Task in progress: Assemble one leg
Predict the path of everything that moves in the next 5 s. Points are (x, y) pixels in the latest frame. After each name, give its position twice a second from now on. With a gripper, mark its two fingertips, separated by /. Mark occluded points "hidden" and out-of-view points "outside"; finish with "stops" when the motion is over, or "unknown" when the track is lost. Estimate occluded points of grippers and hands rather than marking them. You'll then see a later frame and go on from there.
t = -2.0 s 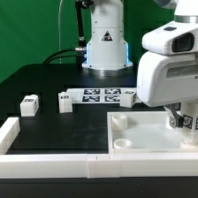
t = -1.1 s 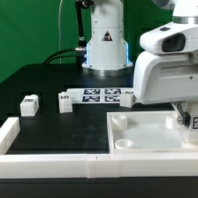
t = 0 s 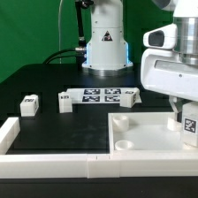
white table leg with tags: (192, 125) (192, 125) (192, 125) (192, 126) (189, 127) (194, 127) stops
white square tabletop: (153, 137) (153, 137) (153, 137) (152, 137) (147, 137) (152, 137) (153, 137) (153, 137) (153, 137) (152, 137) (152, 137)
gripper: (187, 123)/outside (175, 125)/outside (179, 129)/outside (181, 129)/outside (184, 128)/(196, 125) (187, 126)/outside (187, 125)/outside (177, 123)/outside (176, 129)/outside (181, 131)/outside (187, 129)/outside

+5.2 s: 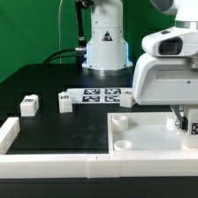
gripper: (187, 128)/outside (188, 127)/outside (190, 126)/outside (180, 123)/outside (178, 130)/outside (183, 130)/outside (188, 129)/outside (188, 127)/outside (191, 126)/outside (187, 124)/outside (177, 125)/outside

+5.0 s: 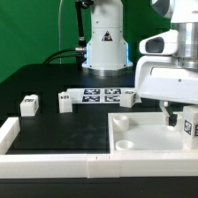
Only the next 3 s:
white table leg with tags: (193, 128) (192, 128) (191, 128) (187, 128) (176, 127) (165, 126) (167, 126)
white square tabletop: (153, 137) (152, 137) (151, 136) (149, 135) (143, 133) (137, 132) (138, 132)
gripper: (177, 125)/outside (171, 130)/outside (177, 130)/outside (181, 129)/outside (167, 126)/(182, 131) (155, 123)/(178, 132) (150, 121)/(183, 134)

